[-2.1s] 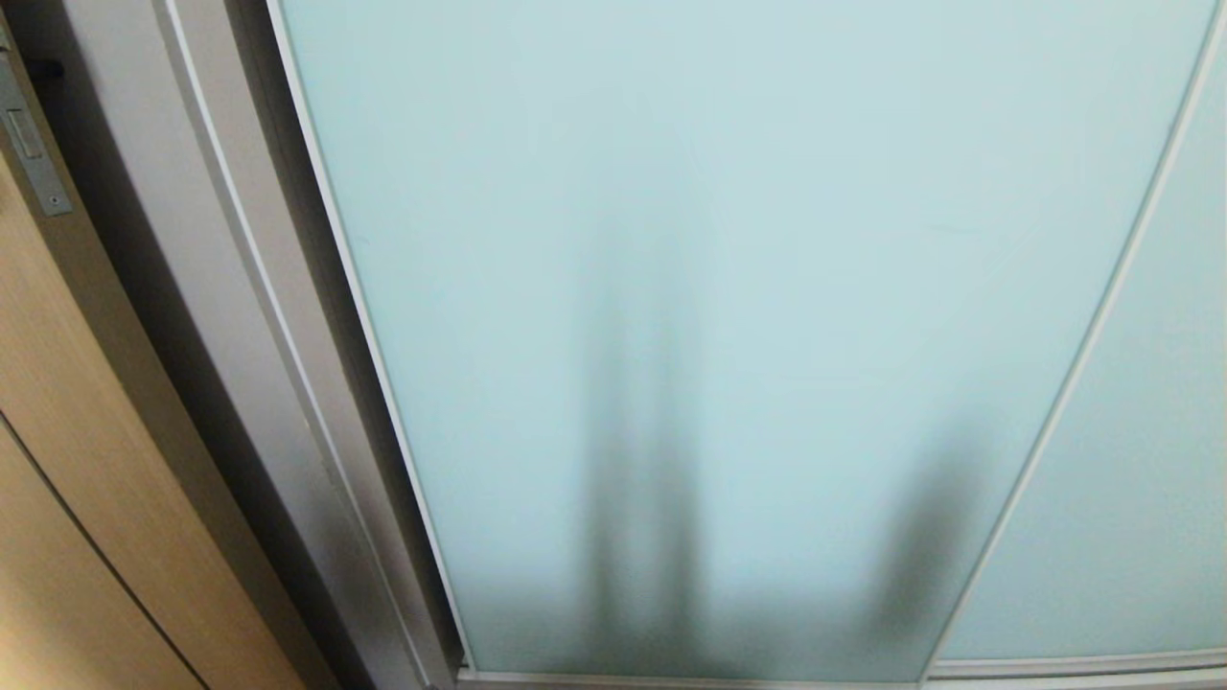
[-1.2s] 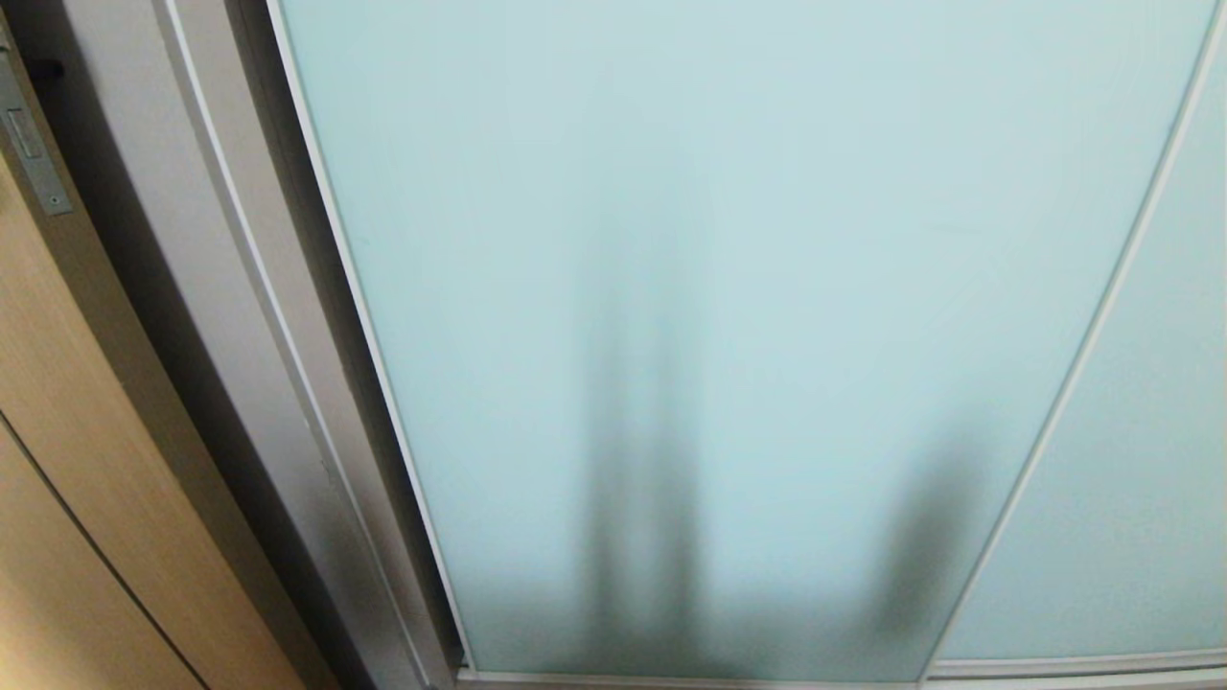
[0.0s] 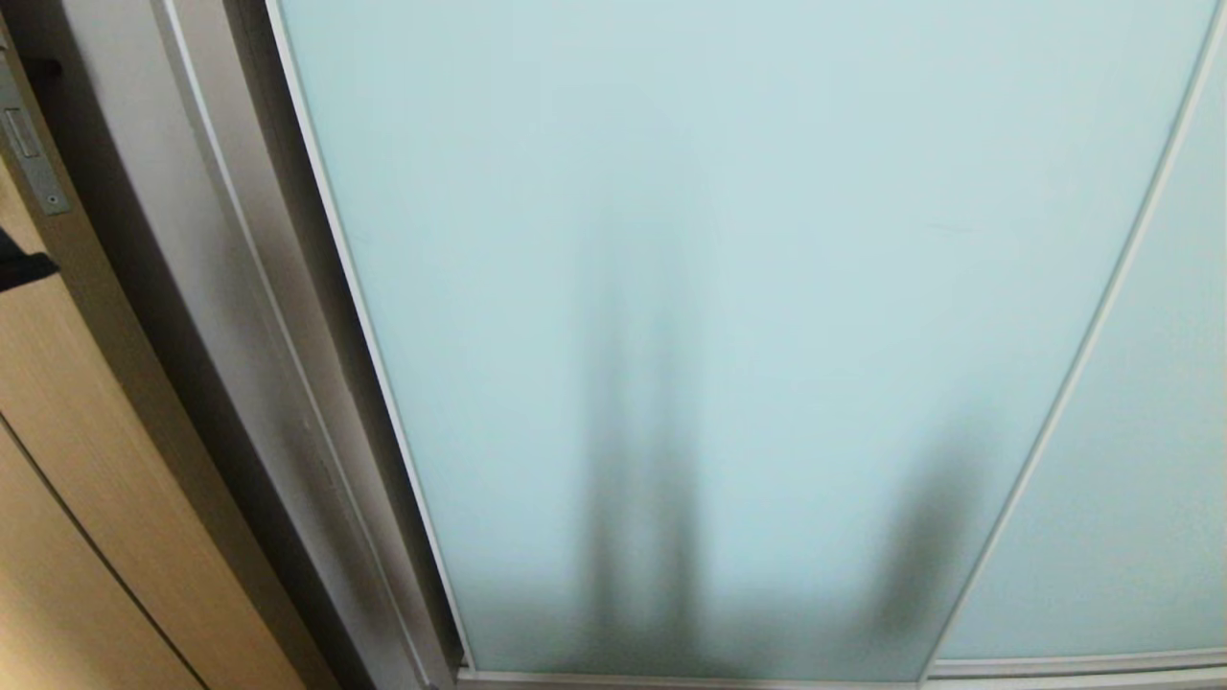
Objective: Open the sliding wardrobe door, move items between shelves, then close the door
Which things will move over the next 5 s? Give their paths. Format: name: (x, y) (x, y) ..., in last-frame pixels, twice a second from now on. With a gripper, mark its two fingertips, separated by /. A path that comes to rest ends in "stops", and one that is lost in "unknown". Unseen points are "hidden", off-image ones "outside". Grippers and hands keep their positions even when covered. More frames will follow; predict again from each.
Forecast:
pale blue sliding wardrobe door: (729, 316) (729, 316) (729, 316) (729, 316) (739, 317) (759, 317) (790, 320) (890, 330) (964, 340) (1019, 352) (1068, 370)
robot's left gripper: outside (145, 183)/(147, 182) (234, 221)/(236, 221) (274, 235)/(276, 236) (311, 256)/(313, 256) (345, 259)/(347, 259) (406, 260)/(407, 260) (493, 282)/(494, 283) (403, 232)/(404, 232) (195, 271)/(198, 271) outside

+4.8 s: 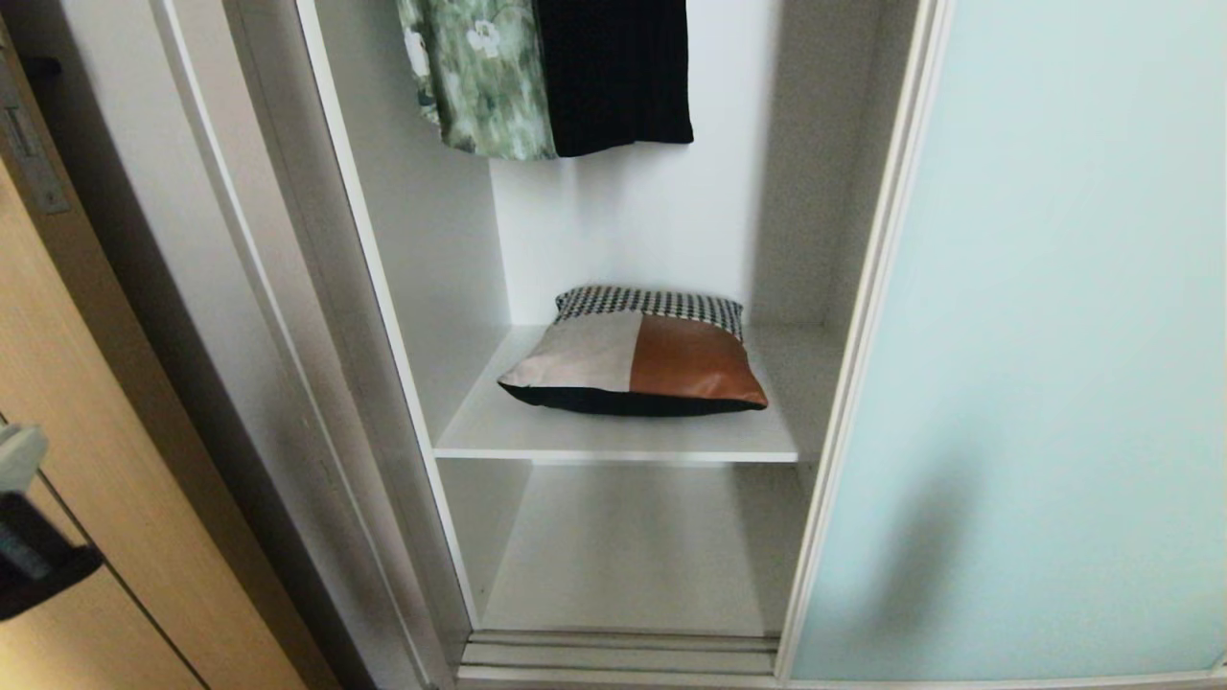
pale blue sliding wardrobe door: (1053, 362) (1091, 384) (1118, 426) (1133, 474) (1141, 500) (1146, 513) stops
robot's left gripper: (19, 427)/(22, 427) outside outside stops
robot's right gripper: outside outside outside outside outside outside outside outside outside (885, 321)/(887, 321) (725, 399)/(737, 402)

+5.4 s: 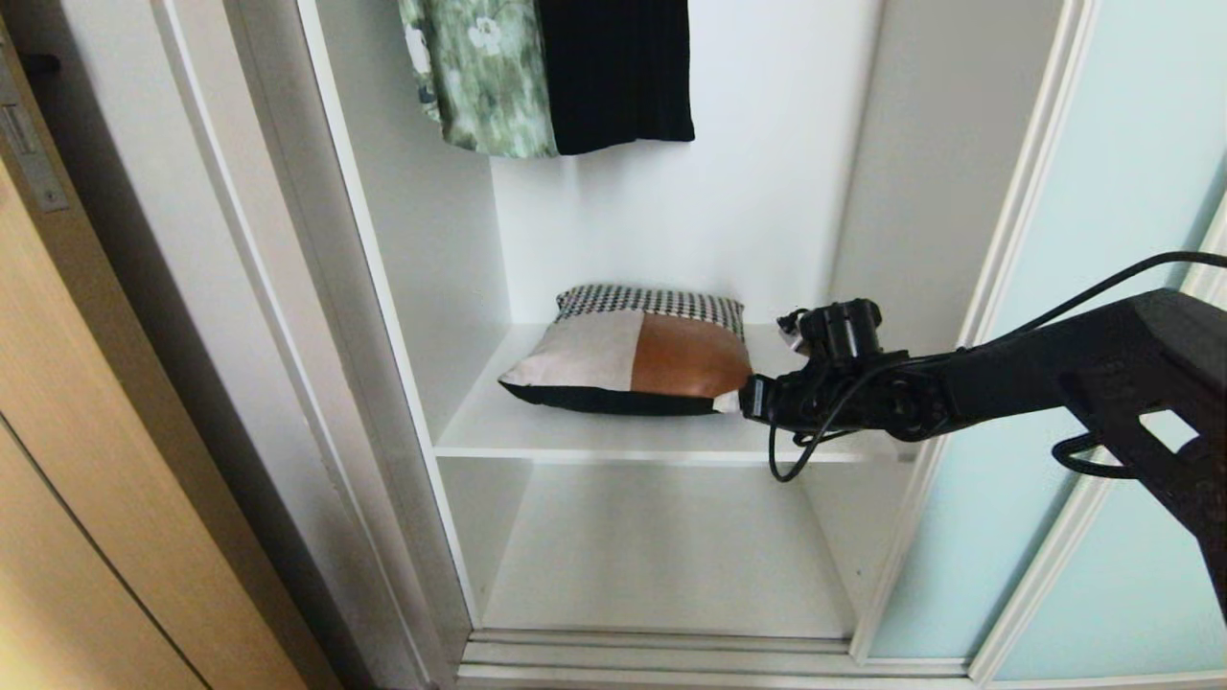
patchwork cushion: (637, 355) (637, 355) (637, 355) (637, 355) (639, 355) (640, 355) (658, 358) (665, 360) stops
robot's left gripper: outside outside outside outside outside (202, 363)/(204, 363) (398, 357)/(399, 357) (495, 372)/(523, 363) (516, 392)/(559, 379) (521, 384)/(568, 372) (531, 380)/(568, 373)
robot's right gripper: (712, 393)/(747, 404) (724, 392)/(769, 410) (712, 355)/(756, 377) (712, 374)/(756, 396) (724, 371)/(749, 384) (739, 375)/(741, 376) (769, 365)/(772, 367) (786, 369)/(788, 371) (779, 374)/(782, 376) stops

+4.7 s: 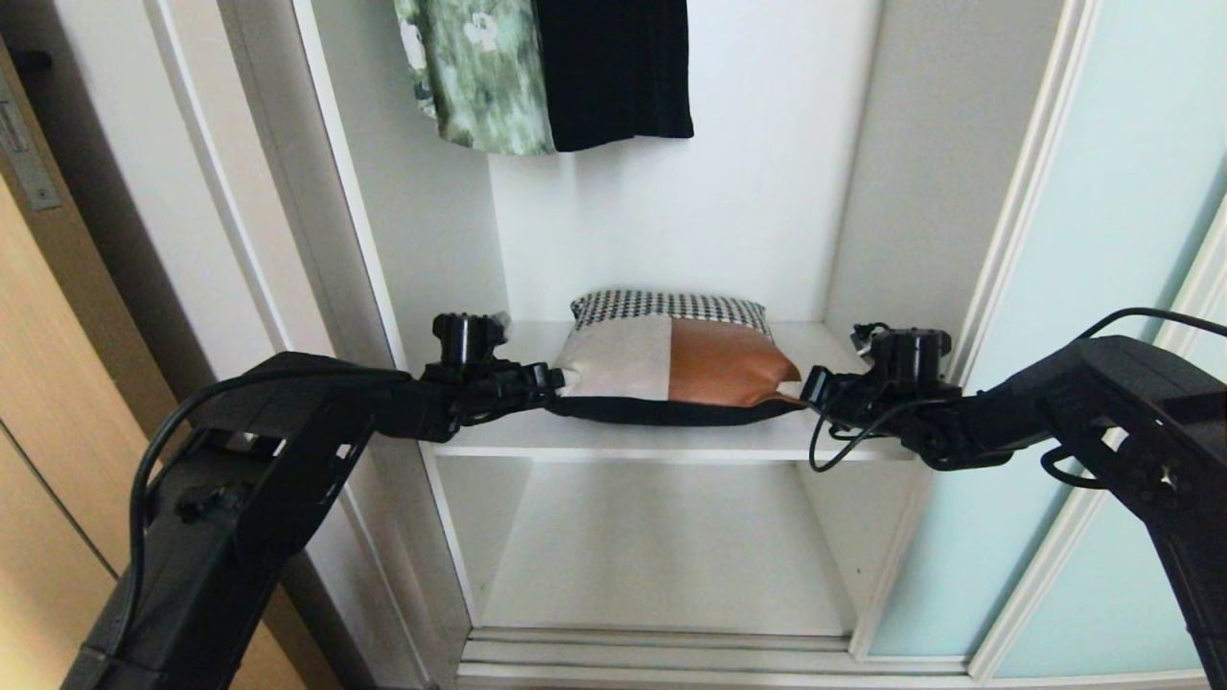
pale blue sliding wardrobe door: (1147, 514) (1147, 514) (1147, 514) (1147, 514) (1147, 514) (1147, 514) (1147, 514) (1142, 482) (1125, 397) (1113, 339) (1109, 330)
patchwork cushion: (671, 360) (671, 360) (671, 365) (662, 375) (650, 394) (641, 454) (642, 608) (646, 634) (648, 671) (650, 647) (650, 669)
robot's left gripper: (524, 382)/(571, 371) (537, 370)/(561, 366) (551, 384)/(554, 383) (539, 373)/(541, 372) (505, 338)/(508, 338) (461, 345)/(464, 344) (414, 422)/(418, 422) (393, 455)/(396, 455) (402, 457)/(405, 457) stops
robot's right gripper: (779, 379)/(781, 381) (777, 383)/(779, 384) (779, 385)/(781, 386) (777, 377)/(780, 379) (785, 359)/(788, 361) (833, 392)/(835, 393) (911, 517)/(913, 517) (932, 601)/(933, 600) (935, 617)/(936, 616) stops

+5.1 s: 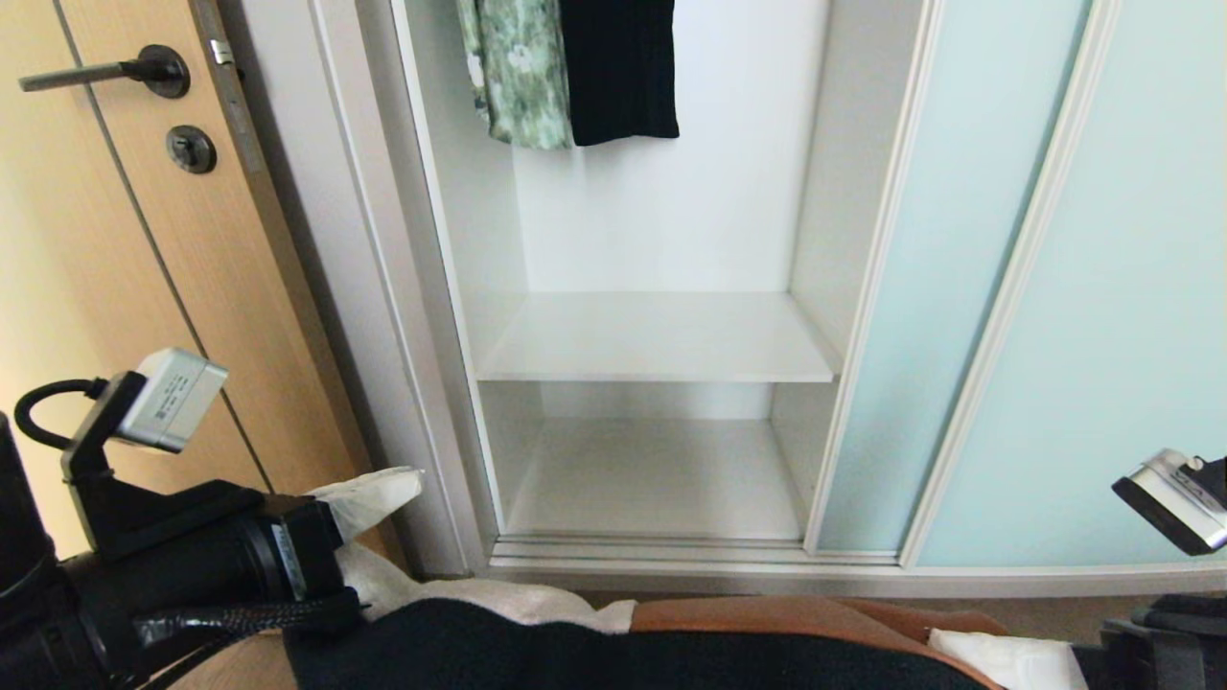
pale blue sliding wardrobe door: (1108, 330) (1113, 332) (1118, 333) (1123, 338) (1128, 343) (1134, 346) (1140, 337) (1145, 330) stops
patchwork cushion: (650, 673) (652, 665) (654, 657) (654, 648) (655, 639) (655, 631) (652, 626) (648, 607) (636, 549) (626, 443) (639, 379)
robot's left gripper: (404, 466)/(407, 466) (404, 473)/(407, 473) (414, 480)/(418, 480) (421, 487)/(425, 487) (423, 494)/(427, 494) (428, 492)/(432, 492) (429, 492)/(432, 492) (429, 496)/(433, 496) (430, 445)/(434, 444) (468, 333)/(471, 332) (486, 236)/(489, 235)
robot's right gripper: (937, 621)/(938, 620) (931, 625)/(932, 624) (926, 629)/(927, 628) (925, 628)/(926, 628) (923, 629)/(925, 628) (919, 631)/(921, 630) (914, 631)/(915, 630) (900, 617)/(901, 616) (842, 531)/(844, 532) (802, 380)/(804, 383) (817, 251)/(819, 254)

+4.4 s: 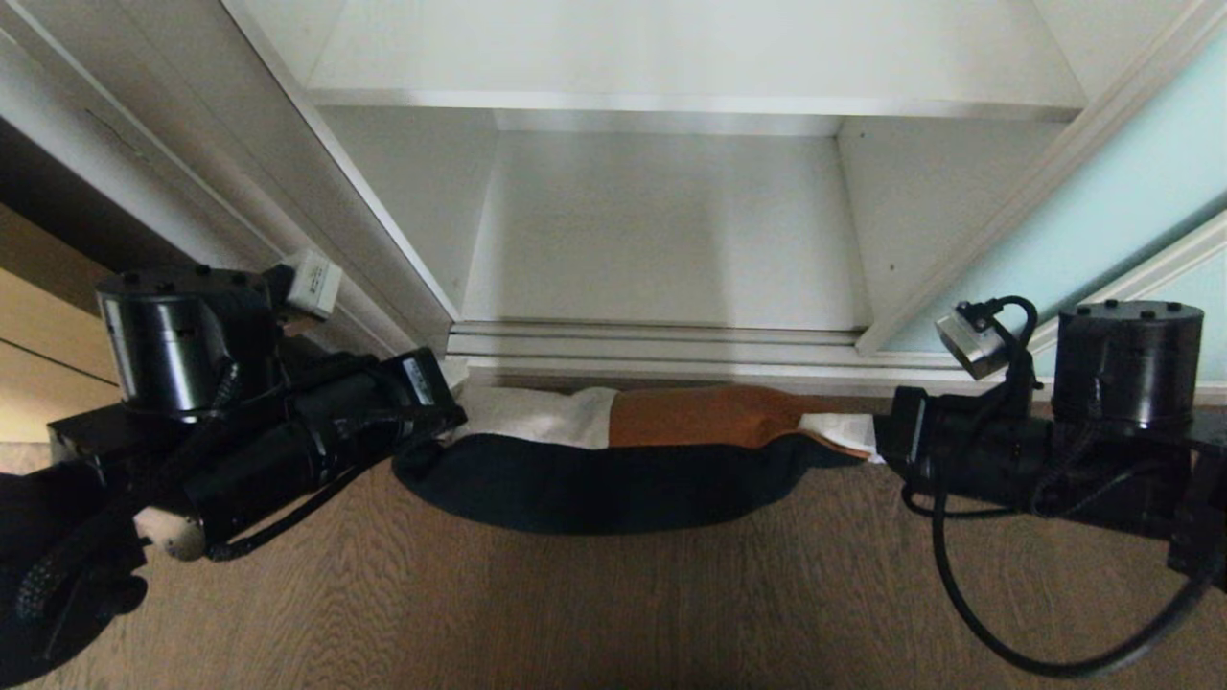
patchwork cushion: (623, 456) (637, 391) (650, 327) (657, 284) (665, 259) (665, 283) (664, 315) (666, 287) (661, 287) (650, 315) (650, 301)
robot's left gripper: (455, 361)/(458, 360) (485, 255)/(488, 254) (495, 203)/(497, 201) (495, 169)/(497, 168) (489, 108)/(491, 107) (496, 222)/(499, 221) (498, 243)/(500, 243) (511, 154)/(513, 154) (530, 106)/(532, 106) (515, 225)/(517, 225) (492, 276)/(494, 276)
robot's right gripper: (802, 412)/(804, 414) (812, 269)/(814, 272) (826, 214)/(827, 217) (817, 215)/(819, 217) (845, 167)/(846, 169) (806, 246)/(807, 247) (806, 276)/(806, 277) (821, 262)/(821, 263) (805, 296)/(805, 296) (785, 314)/(785, 314) (788, 259)/(788, 260)

